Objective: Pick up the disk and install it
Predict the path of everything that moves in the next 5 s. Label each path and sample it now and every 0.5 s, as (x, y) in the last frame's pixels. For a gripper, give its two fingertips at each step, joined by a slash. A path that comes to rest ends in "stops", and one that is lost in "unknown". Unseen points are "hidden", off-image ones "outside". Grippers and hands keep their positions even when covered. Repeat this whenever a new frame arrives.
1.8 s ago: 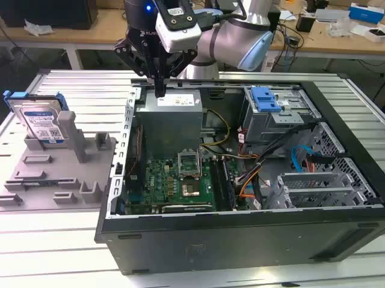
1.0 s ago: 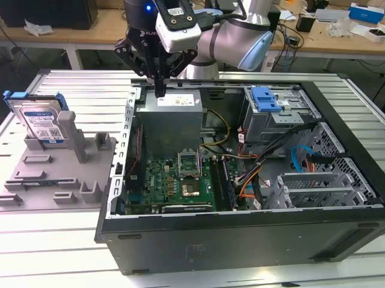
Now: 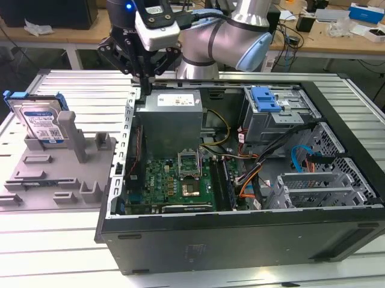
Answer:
gripper: (150, 94)/(150, 94) (139, 92)/(139, 92) (129, 89)/(128, 89) (118, 87)/(118, 87) (108, 84)/(107, 84) (96, 83)/(96, 83) (82, 81)/(81, 81) (67, 80)/(67, 80) (54, 78)/(54, 78) (44, 77)/(44, 77) (41, 76)/(41, 76)

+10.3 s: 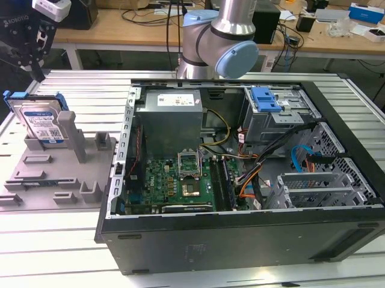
gripper: (38, 80)/(38, 80) (38, 81)/(38, 81) (38, 82)/(38, 82) (38, 83)/(38, 83) (38, 84)/(38, 84) (38, 85)/(38, 85) (39, 84)/(37, 87) (41, 80)/(34, 90) stops

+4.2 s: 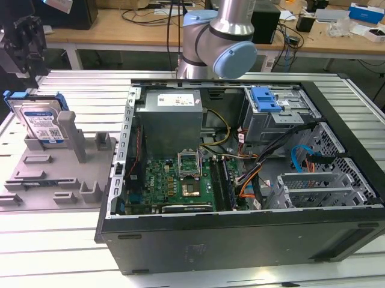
gripper: (41, 76)/(33, 87) (41, 75)/(33, 87) (33, 77)/(26, 89) (24, 78)/(16, 90) (22, 80)/(15, 92) (22, 83)/(15, 95) (21, 85)/(14, 97) (22, 88)/(15, 100) (23, 90)/(16, 102) (24, 91)/(18, 103) (24, 93)/(18, 105)

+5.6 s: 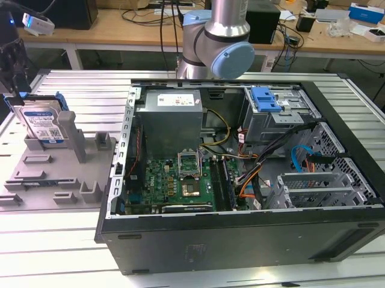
gripper: (24, 94)/(18, 106) (24, 94)/(17, 106) (20, 95)/(14, 107) (21, 95)/(14, 107) (22, 95)/(15, 108) (23, 96)/(15, 108) (25, 96)/(18, 108) (26, 97)/(19, 110) (27, 99)/(19, 111) stops

